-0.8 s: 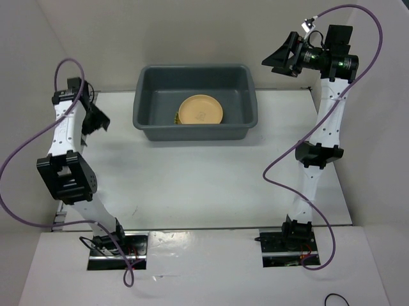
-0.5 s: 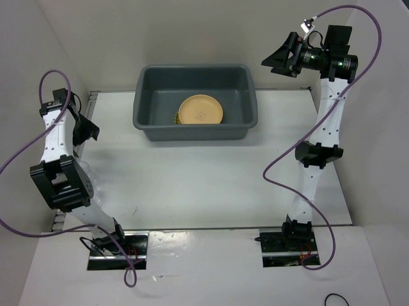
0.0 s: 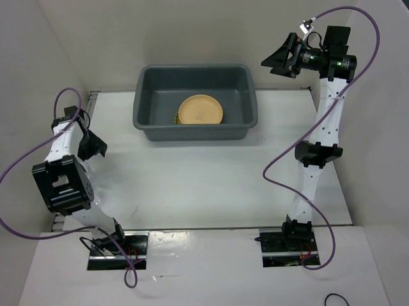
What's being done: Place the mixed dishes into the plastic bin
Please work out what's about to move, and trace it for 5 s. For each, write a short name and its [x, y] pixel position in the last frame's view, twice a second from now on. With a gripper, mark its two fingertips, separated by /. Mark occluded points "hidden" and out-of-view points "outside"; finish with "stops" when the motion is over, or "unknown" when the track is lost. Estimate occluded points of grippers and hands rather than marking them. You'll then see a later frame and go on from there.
clear plastic cup: [88, 174] [91, 173] [83, 104] [149, 96] [170, 121] [167, 123] hidden hidden hidden hidden hidden
robot's left gripper: [85, 171]/[102, 157] [96, 169]/[97, 169] [88, 95]/[89, 94] [169, 100]/[169, 99] [172, 124]/[173, 124] [169, 129]/[173, 130] [133, 94]/[157, 91] [95, 178]/[113, 168] [98, 182]/[116, 171] [84, 187]/[101, 172] [85, 185]/[101, 171]
robot's right gripper: [262, 63]/[270, 70] [272, 61]/[280, 69] [273, 60]/[281, 69] [273, 60]/[282, 69] [274, 60]/[283, 69] [276, 60]/[284, 69] [274, 60]/[282, 69] [270, 61]/[278, 70] [266, 63]/[274, 72] [262, 64]/[270, 72] [260, 64]/[267, 73]

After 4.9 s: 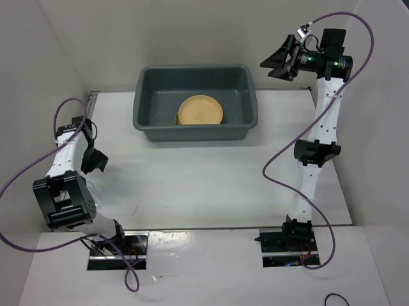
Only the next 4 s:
clear plastic cup: [87, 195] [91, 191] [77, 124] [118, 82] [165, 98] [168, 111] [168, 116] stops
robot's left gripper: [84, 186]/[101, 171] [94, 185]/[101, 179] [87, 141]/[87, 141] [112, 50]/[112, 50] [172, 96]/[172, 96] [174, 104]/[174, 104] [163, 103]/[180, 99] [123, 78]/[144, 69] [124, 128]/[146, 120]
robot's right gripper: [260, 64]/[267, 73] [260, 64]/[267, 73] [265, 64]/[272, 72] [265, 64]/[274, 72] [266, 64]/[275, 72] [267, 63]/[276, 72] [267, 63]/[276, 72] [269, 61]/[282, 70] [263, 64]/[276, 73]

